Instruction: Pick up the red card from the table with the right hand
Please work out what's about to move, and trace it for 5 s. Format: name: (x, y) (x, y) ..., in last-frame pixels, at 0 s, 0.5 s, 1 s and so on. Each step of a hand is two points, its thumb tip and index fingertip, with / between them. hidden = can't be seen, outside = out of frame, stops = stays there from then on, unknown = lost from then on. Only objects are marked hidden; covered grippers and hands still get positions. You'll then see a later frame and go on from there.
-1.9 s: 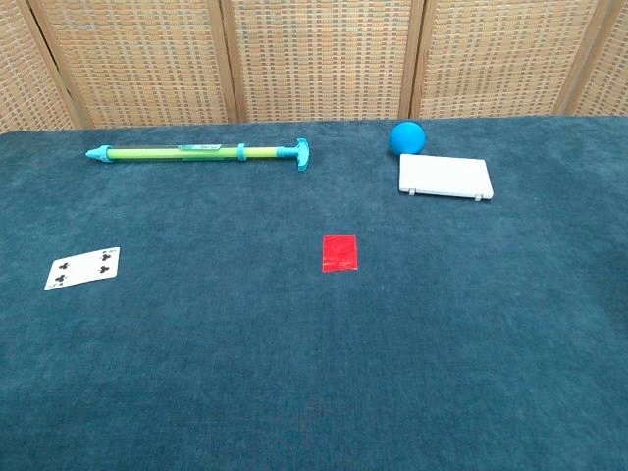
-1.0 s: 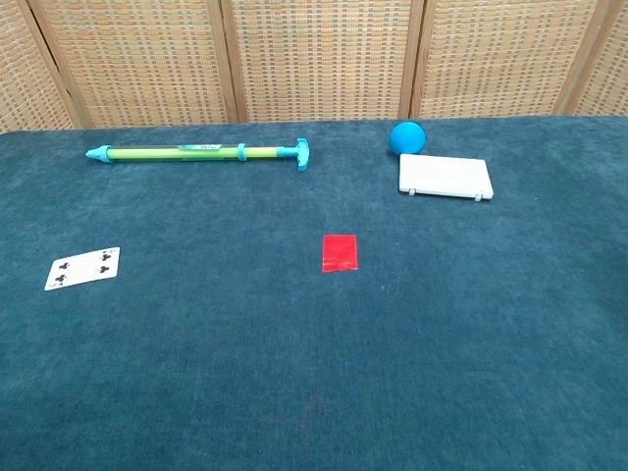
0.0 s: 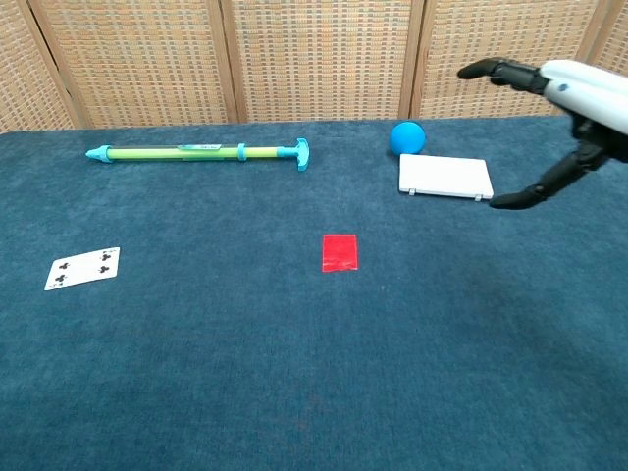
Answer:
robot hand: (492, 203)/(459, 75) (386, 223)/(369, 109) (340, 255)/(327, 151) (330, 269)/(320, 172) (333, 276)/(322, 185) (332, 280)/(324, 192) (327, 260)/(318, 174) (342, 196)/(325, 153) (336, 239)/(322, 162) (340, 261)/(326, 177) (339, 273)/(323, 192)

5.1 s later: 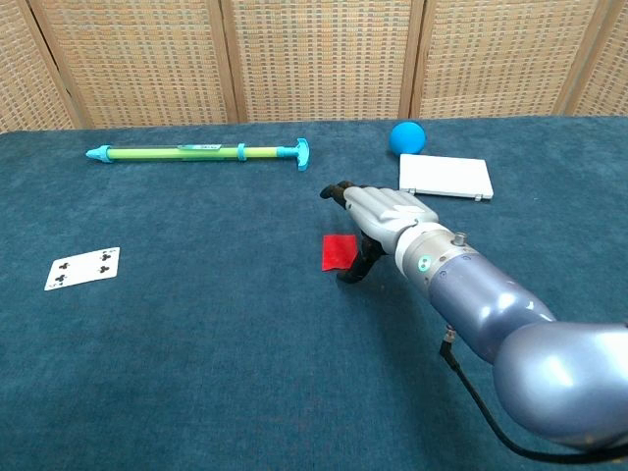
red card: (339, 252) (339, 252) (339, 250) (339, 249) (339, 249) (339, 249) (339, 249) (339, 244) (337, 229) (335, 202) (358, 160)
robot hand: (339, 276)/(322, 195) (332, 271)/(321, 208) (330, 263)/(323, 228) (331, 260)/(330, 245) (331, 261)/(333, 252) (332, 262)/(334, 255) (331, 260)/(334, 255) (331, 242)/(333, 237) (324, 219)/(325, 214) (327, 180)/(328, 175) (359, 136)/(361, 131)

